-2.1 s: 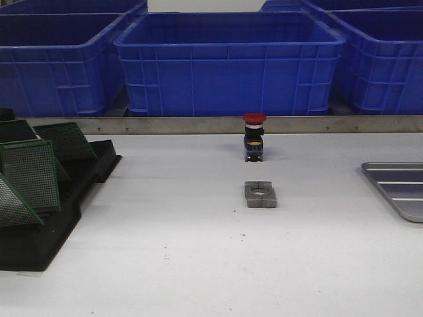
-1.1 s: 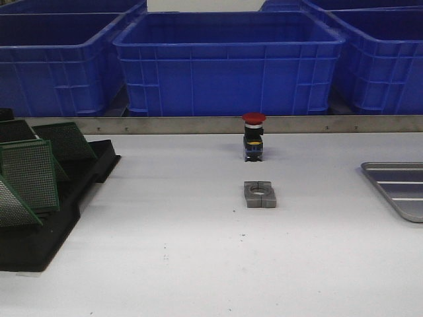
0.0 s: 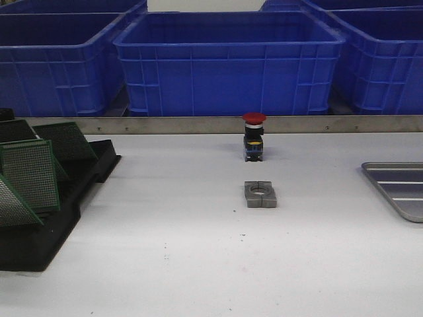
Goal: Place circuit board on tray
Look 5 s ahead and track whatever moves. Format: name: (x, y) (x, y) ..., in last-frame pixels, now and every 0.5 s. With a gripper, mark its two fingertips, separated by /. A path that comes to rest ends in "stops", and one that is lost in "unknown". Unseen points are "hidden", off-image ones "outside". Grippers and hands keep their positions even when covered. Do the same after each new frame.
green perforated circuit board: (5, 201) (5, 201) (5, 203) (42, 150) (106, 61) (188, 74) (274, 112) (274, 112) (276, 112) (274, 113) (273, 114)
left gripper: outside outside outside outside (126, 55)/(120, 59) (196, 84)/(189, 90) (284, 120)/(275, 128) (284, 120)/(275, 127) (286, 120)/(276, 127) (284, 121)/(275, 129) (284, 123)/(275, 130)
right gripper: outside outside outside outside outside outside outside outside outside (365, 115)/(371, 114) (329, 128)/(335, 126)

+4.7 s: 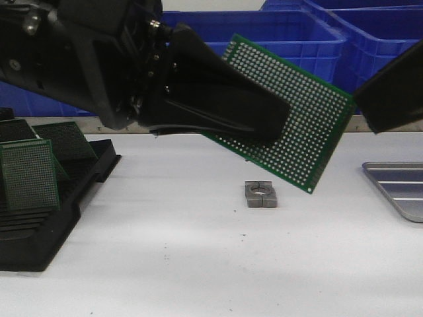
green perforated circuit board: (273, 114) (273, 115) (287, 123) (300, 131) (329, 146) (367, 164) (405, 182) (420, 189) stops
left gripper: (284, 122)/(274, 130) (284, 123)/(275, 131) (291, 117)/(271, 131) (298, 110)/(267, 131) (302, 106)/(267, 130) (303, 104)/(269, 130) (304, 102)/(270, 130) (225, 93)/(204, 113) outside outside outside
right gripper: (365, 115)/(371, 114) (305, 137)/(311, 135) (321, 146)/(326, 144) (336, 155)/(341, 152) outside outside outside outside outside outside outside

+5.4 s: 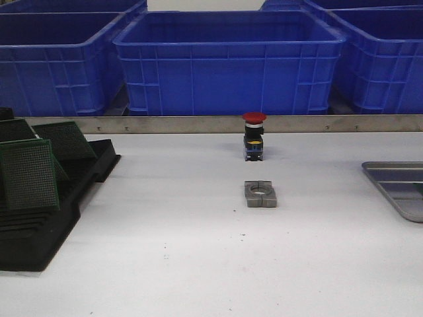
green perforated circuit board: hidden hidden hidden (197, 122) (210, 117) (228, 110) (239, 122) (306, 151) (391, 136) hidden hidden
left gripper: outside outside outside (194, 95)/(186, 100) (208, 89)/(200, 94) (229, 81)/(215, 88) (239, 78)/(208, 90) (240, 79)/(208, 90) (240, 78)/(208, 90) (241, 77)/(208, 89) outside
right gripper: outside outside outside (317, 172)/(307, 147) (292, 144)/(289, 129) (259, 107)/(264, 105) (268, 117)/(272, 115) (327, 141)/(332, 138) (409, 129)/(412, 127) outside outside

